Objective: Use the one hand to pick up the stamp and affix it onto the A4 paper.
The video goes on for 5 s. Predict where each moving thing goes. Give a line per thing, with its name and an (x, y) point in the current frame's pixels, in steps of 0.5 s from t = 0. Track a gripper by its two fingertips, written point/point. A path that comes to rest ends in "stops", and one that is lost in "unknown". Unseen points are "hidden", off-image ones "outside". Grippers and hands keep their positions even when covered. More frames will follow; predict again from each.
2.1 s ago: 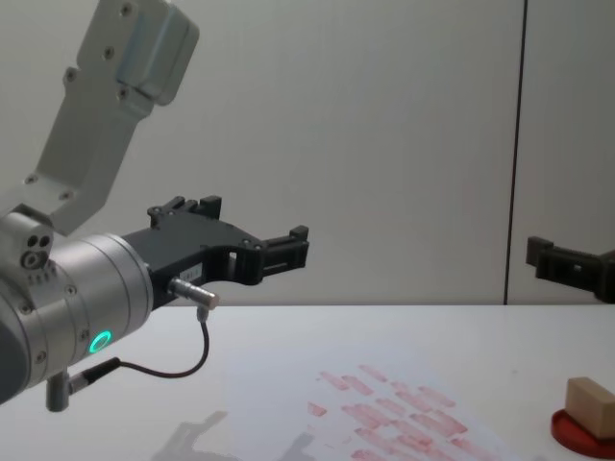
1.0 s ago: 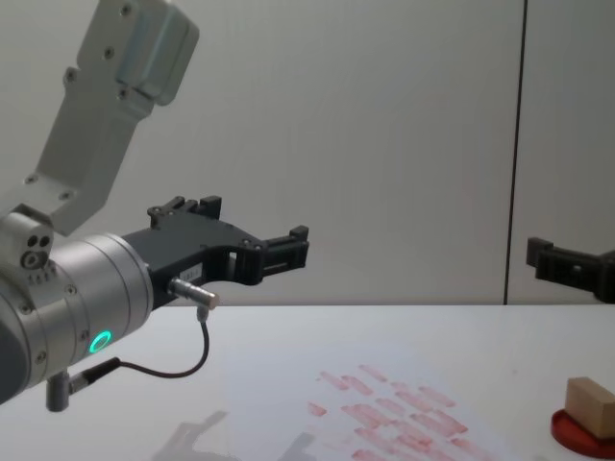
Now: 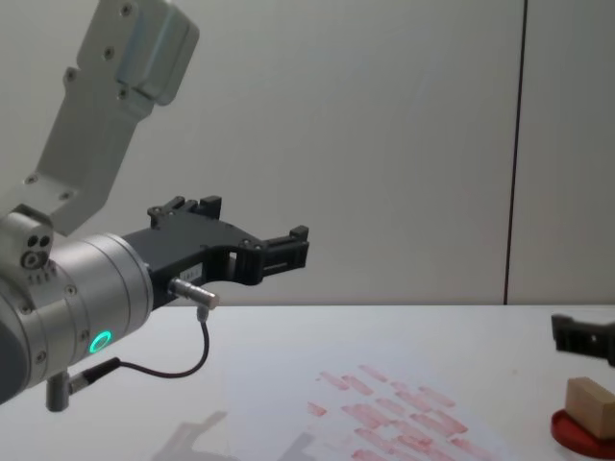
wooden block stamp: (594, 407) (594, 407) (594, 407) (594, 408) (596, 414) (594, 413) (576, 347) (547, 275) (484, 292) (424, 323) (411, 345)
right gripper: (558, 328)/(613, 324) (562, 353)/(611, 348) (565, 378)/(606, 372) (569, 399)/(603, 392) (572, 405)/(605, 399) (570, 404)/(603, 399) (554, 339)/(588, 334) (525, 266)/(558, 261) (463, 286)/(492, 280) (406, 317)/(432, 310) (393, 339)/(420, 332)

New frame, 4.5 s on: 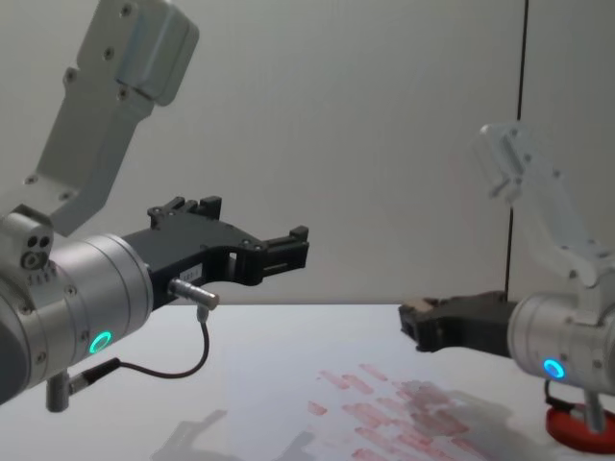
wooden block stamp: (424, 323) (411, 345) (399, 368) (393, 379) (395, 380) (411, 331) (436, 252) (493, 229) (554, 281) (586, 346) (598, 381)
right gripper: (406, 317)/(432, 310) (393, 339)/(420, 332) (381, 361)/(407, 353) (375, 373)/(401, 365) (377, 373)/(402, 366) (392, 325)/(419, 318) (417, 245)/(446, 241) (473, 221)/(504, 216) (532, 272)/(566, 267) (563, 336)/(598, 332) (571, 361)/(612, 357)

